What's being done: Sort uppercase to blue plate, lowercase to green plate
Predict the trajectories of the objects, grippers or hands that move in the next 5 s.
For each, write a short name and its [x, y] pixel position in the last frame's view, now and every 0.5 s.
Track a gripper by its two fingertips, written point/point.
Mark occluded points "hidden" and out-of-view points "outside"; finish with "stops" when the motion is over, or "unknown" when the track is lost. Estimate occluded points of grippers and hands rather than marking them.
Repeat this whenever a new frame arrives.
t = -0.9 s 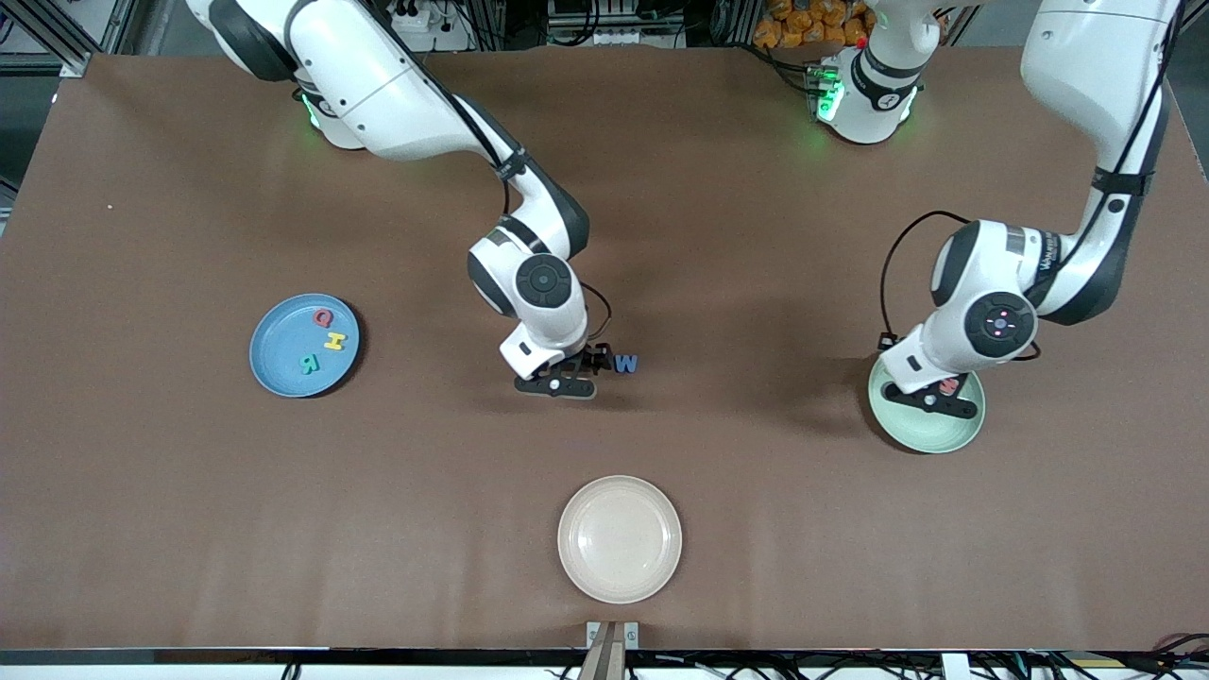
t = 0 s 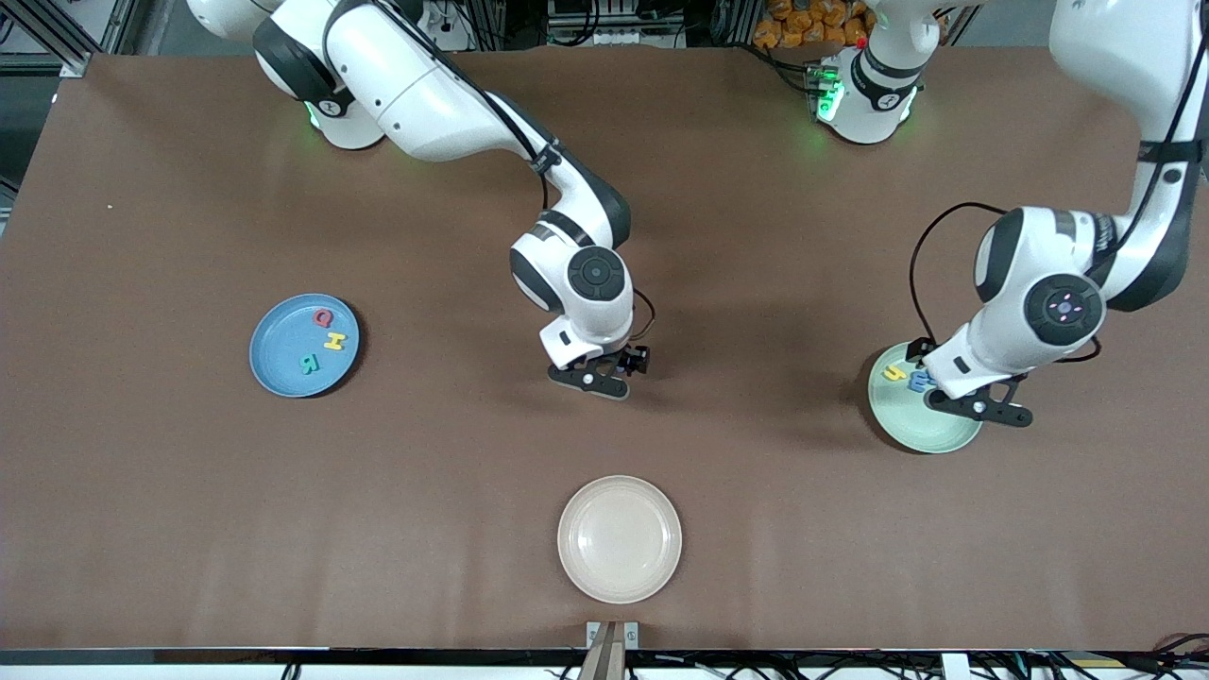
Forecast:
robot's left gripper: [923, 366]/[978, 376] [967, 336]/[1040, 343] [1005, 281]/[1084, 282] [1059, 244]/[1146, 241] [1053, 229]/[1137, 226] stops
robot's right gripper: [585, 359]/[628, 370] [594, 358]/[636, 372] [607, 353]/[648, 366] [616, 354]/[644, 363] [615, 356]/[643, 364] [618, 359]/[639, 365] [613, 362]/[634, 367] [580, 369]/[602, 371] [531, 367]/[554, 366] [466, 364]/[489, 361] [372, 349]/[395, 343]

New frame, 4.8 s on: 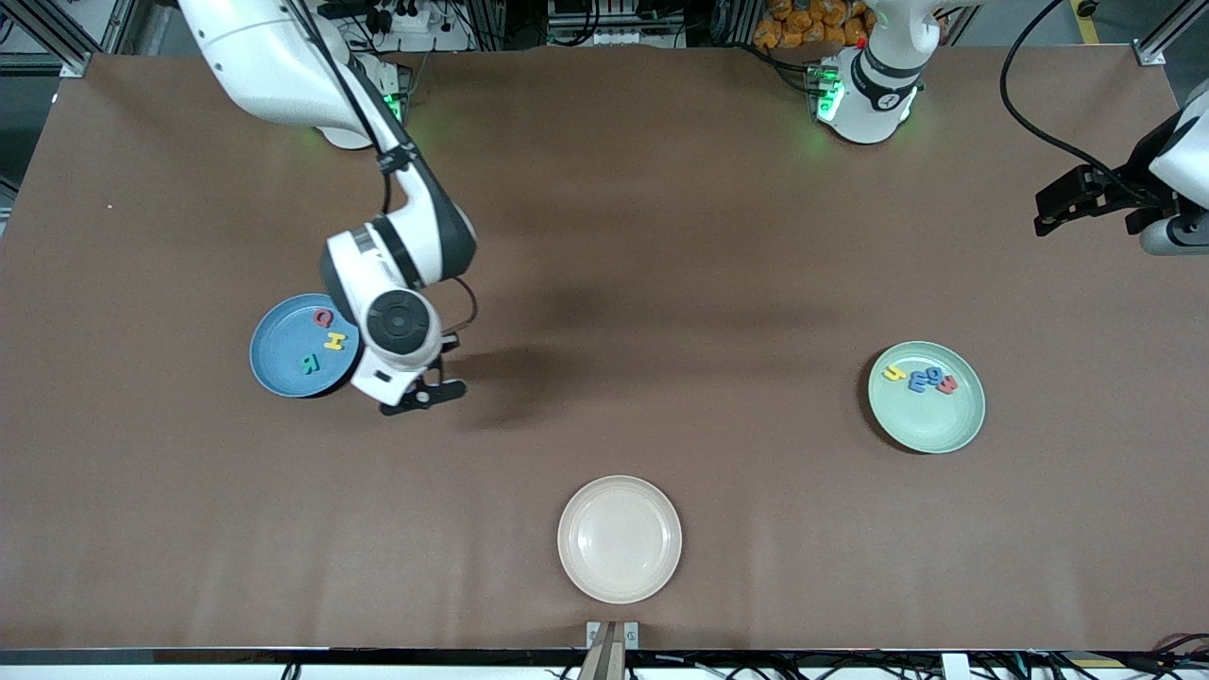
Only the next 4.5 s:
robot's left gripper: [1040, 230]/[1124, 227] [1047, 231]/[1133, 226] [1065, 231]/[1151, 228] [1074, 230]/[1160, 228] [1077, 229]/[1163, 228] [1093, 229]/[1179, 226] [1100, 229]/[1187, 227] [1063, 228]/[1150, 232] [1016, 227]/[1098, 232] [1005, 226]/[1087, 233]
robot's right gripper: [406, 358]/[430, 352] [320, 339]/[343, 333] [274, 322]/[296, 313] [269, 318]/[301, 304] [251, 308]/[299, 297] [164, 273]/[219, 274] [83, 245]/[154, 249] [82, 233]/[160, 236] [84, 243]/[161, 246] [87, 257]/[165, 261]

